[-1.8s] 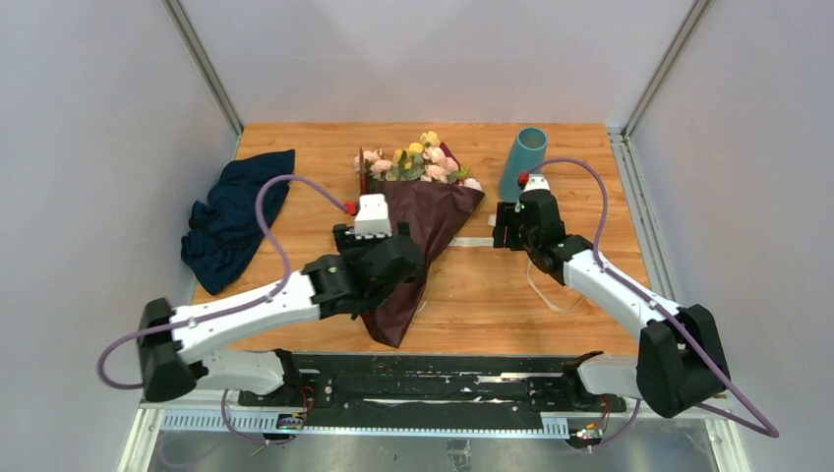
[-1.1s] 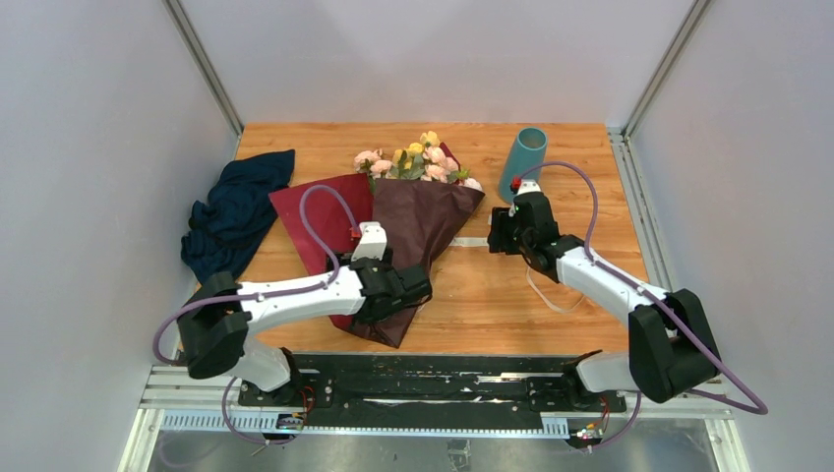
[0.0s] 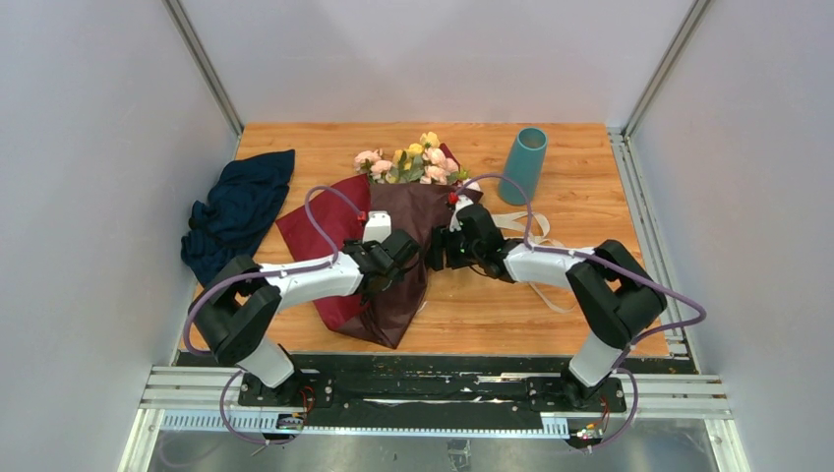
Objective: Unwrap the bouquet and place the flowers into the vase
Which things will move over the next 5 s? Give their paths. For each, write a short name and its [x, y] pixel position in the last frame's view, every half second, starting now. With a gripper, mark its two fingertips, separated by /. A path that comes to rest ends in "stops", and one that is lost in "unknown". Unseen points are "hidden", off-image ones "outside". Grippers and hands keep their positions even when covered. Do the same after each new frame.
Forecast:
dark red wrapping paper: [382, 244] [379, 241] [376, 223] [375, 218] [376, 219] [381, 221] [387, 223] [394, 226] [407, 228] [416, 228] [420, 227]
pale pink flower stem: [434, 219] [431, 216] [429, 199] [433, 192] [437, 192] [440, 192] stops
peach flower stem: [422, 203] [422, 201] [418, 187] [418, 180] stops
yellow flower stem: [410, 193] [410, 190] [407, 175] stops
pink double-bloom flower stem: [384, 207] [386, 205] [382, 189] [379, 183] [379, 184] [381, 184] [384, 185] stops
small pink flower stem: [429, 210] [429, 207] [424, 189] [422, 181] stops
robot's left gripper: [357, 269]/[389, 267] [360, 264]/[391, 261] [353, 241]/[383, 236] [359, 236]/[389, 232] [389, 230]/[397, 229] [417, 233]/[417, 233] [454, 251]/[473, 255] [463, 279]/[489, 295] [411, 254]/[443, 264] [395, 286]/[424, 293] [389, 288]/[418, 293]
robot's right gripper: [425, 260]/[445, 256] [420, 255]/[422, 254] [418, 231]/[418, 231] [429, 223]/[431, 223] [439, 221]/[441, 220] [451, 225]/[454, 224] [491, 213]/[495, 212] [495, 222]/[501, 221] [496, 221]/[502, 220] [481, 251]/[502, 250] [479, 269]/[484, 269]

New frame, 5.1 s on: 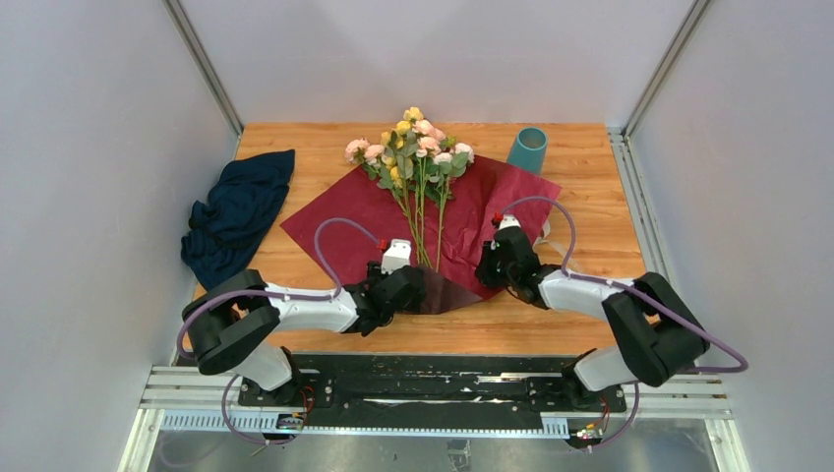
dark red wrapping paper: [421, 227] [421, 227] [420, 226] [420, 224] [420, 225] [420, 226] [420, 226] [419, 224] [417, 221] [398, 213] [380, 205]
pale pink flower stem: [446, 192] [446, 192] [444, 192] [442, 192] [441, 192] [440, 193] [440, 193] [440, 192] [440, 191] [436, 186] [432, 181]
pink double-bloom flower stem: [388, 186] [388, 186] [388, 185] [387, 183] [387, 183] [387, 183] [387, 183] [387, 183] [387, 182] [383, 176] [379, 171]
robot's left gripper: [387, 286]/[416, 290] [371, 273]/[400, 272] [358, 269]/[386, 265] [364, 261]/[393, 258] [379, 278]/[408, 279] [382, 278]/[410, 278] [383, 278]/[412, 279] [382, 280]/[410, 281] [375, 285]/[403, 285] [366, 269]/[394, 266] [359, 261]/[386, 256]
robot's right gripper: [476, 271]/[479, 271] [455, 256]/[455, 256] [449, 248]/[450, 248] [472, 253]/[494, 251] [479, 274]/[501, 273] [492, 279]/[514, 279] [489, 286]/[509, 286] [492, 279]/[501, 279] [484, 270]/[484, 270] [456, 247]/[456, 247] [440, 232]/[440, 232]

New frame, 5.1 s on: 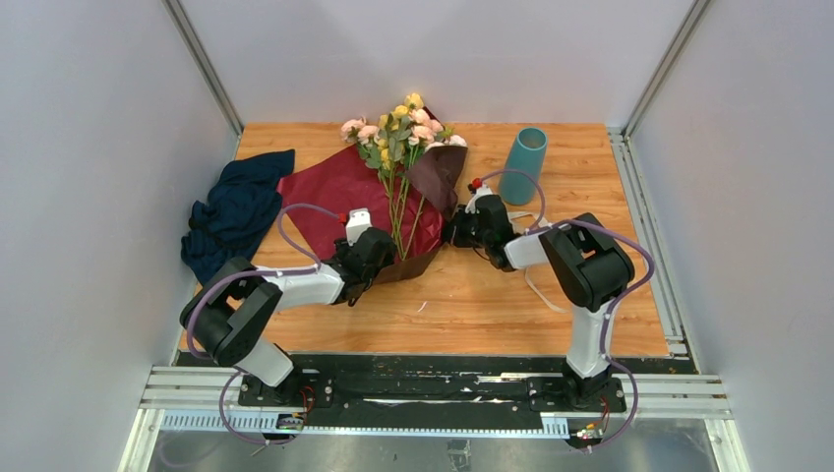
dark red wrapping paper: [377, 203] [401, 207] [403, 212] [401, 220] stops
peach flower stem: [410, 166] [410, 168] [410, 168] [410, 168] [410, 168] [410, 168] [410, 168] [410, 168] [398, 167] [375, 170] [373, 171]
yellow flower stem: [397, 156] [397, 159] [397, 159] [397, 159] [397, 159] [397, 159] [397, 159] [397, 159] [387, 158] [358, 164] [354, 164]
pink double-bloom flower stem: [378, 169] [378, 169] [378, 169] [378, 169] [378, 169] [378, 169] [378, 169] [378, 169] [371, 171] [342, 180] [339, 181]
small pink flower stem: [414, 171] [414, 173] [414, 173] [414, 173] [414, 173] [414, 173] [414, 173] [414, 173] [400, 171] [377, 174] [374, 175]
robot's left gripper: [359, 261]/[386, 256] [365, 267]/[392, 264] [379, 280]/[406, 280] [375, 302]/[402, 303] [366, 311]/[394, 312] [369, 261]/[399, 261] [335, 239]/[363, 233] [321, 257]/[349, 251] [320, 262]/[347, 257] [329, 260]/[354, 256] [381, 230]/[403, 230]
robot's right gripper: [441, 233]/[441, 233] [461, 261]/[462, 260] [490, 238]/[508, 238] [460, 206]/[473, 206] [474, 221]/[486, 222] [464, 211]/[477, 211] [428, 195]/[448, 191] [408, 219]/[425, 214] [410, 220]/[412, 219] [431, 219]/[431, 219] [445, 216]/[445, 216]

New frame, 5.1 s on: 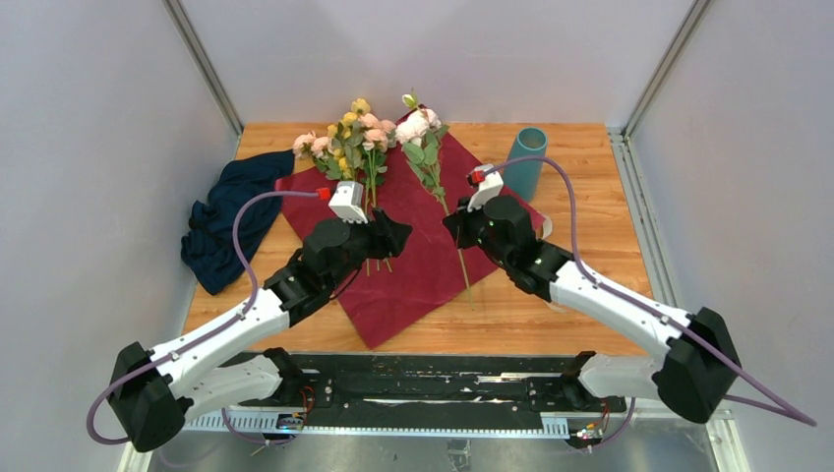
pale pink flower stem: [431, 172] [426, 176] [431, 180] [460, 131] [491, 83] [484, 53] [479, 24] [480, 19] [481, 23] [482, 27] [484, 37]
robot's left gripper: [390, 224]/[410, 225] [424, 210]/[438, 212] [444, 203]/[452, 205] [470, 194]/[470, 194] [500, 113]/[500, 113] [502, 75]/[502, 75] [484, 5]/[484, 5] [498, 41]/[498, 41] [501, 62]/[501, 62] [499, 45]/[499, 45] [500, 45]/[500, 45]
robot's right gripper: [445, 219]/[445, 219] [442, 228]/[442, 228] [451, 234]/[451, 234] [463, 228]/[463, 228] [520, 233]/[538, 229] [558, 244]/[576, 242] [551, 246]/[569, 243] stops

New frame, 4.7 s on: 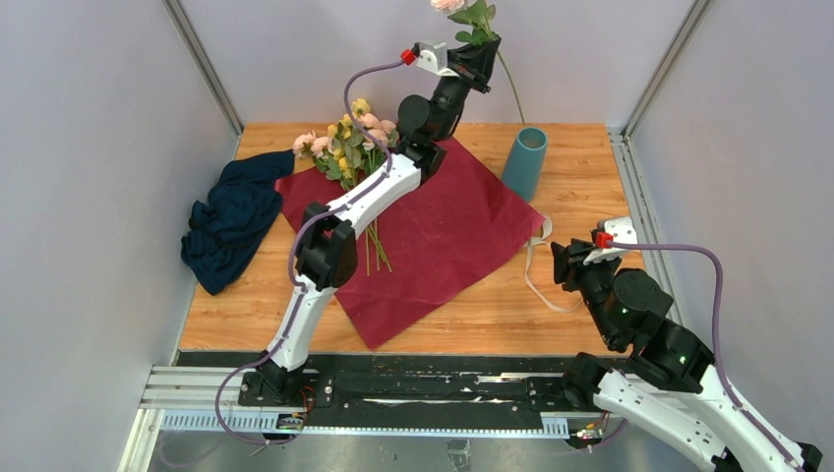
cream ribbon: [524, 252] [524, 252] [524, 252] [524, 252] [524, 252] [524, 252] [524, 252] hidden hidden [542, 253] [542, 253]
pale pink flower stem: [482, 29] [485, 40] [508, 60] [520, 72] [526, 81] stops
robot's left gripper: [498, 36]/[498, 36] [500, 45]/[500, 45] [523, 77]/[523, 77] [529, 91]/[529, 91] [530, 110]/[530, 110] [519, 121]/[544, 135] [505, 111]/[535, 128] [403, 153]/[442, 157] [325, 227]/[362, 215] [305, 254]/[342, 244] [305, 256]/[343, 247]
robot's right gripper: [553, 241]/[570, 238] [554, 241]/[571, 238] [553, 242]/[570, 238] [552, 242]/[568, 238] [550, 242]/[566, 239] [548, 243]/[562, 240] [547, 243]/[560, 240] [467, 239]/[494, 229] [393, 209]/[409, 203] [355, 222]/[368, 215] [362, 216]/[376, 210]

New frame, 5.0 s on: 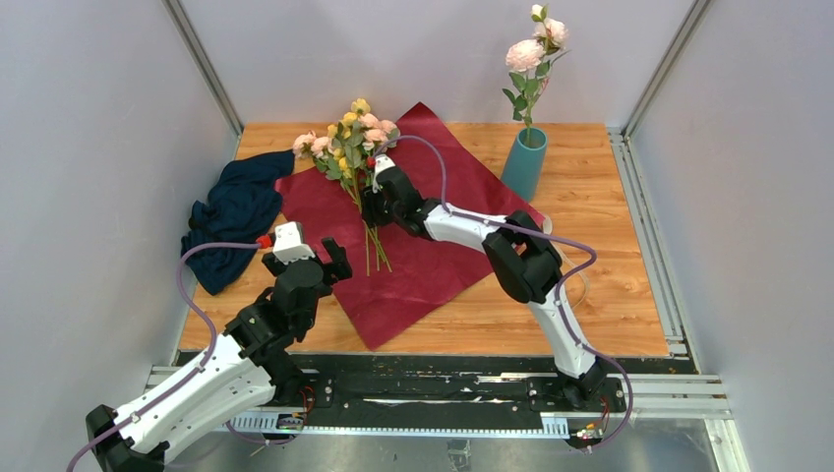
peach flower stem: [373, 171] [368, 174] [361, 168] [352, 154] [349, 143] [386, 147] [422, 152] [440, 148] [440, 137] [438, 124] [435, 112]
robot's left gripper: [305, 256]/[342, 247] [305, 257]/[343, 247] [321, 253]/[357, 247] [372, 232]/[396, 242] [410, 242]/[411, 243] [413, 240]/[413, 240] [410, 264]/[410, 264] [394, 250]/[394, 250] [392, 249]/[392, 249] [394, 251]/[394, 251] [371, 238]/[405, 261]
robot's right gripper: [364, 216]/[377, 210] [378, 215]/[378, 215] [391, 210]/[391, 210] [399, 203]/[399, 203] [384, 221]/[384, 221] [392, 215]/[392, 215] [385, 213]/[391, 208] [398, 208]/[405, 203] [404, 205]/[416, 195] [396, 207]/[400, 203] [409, 192]/[409, 192]

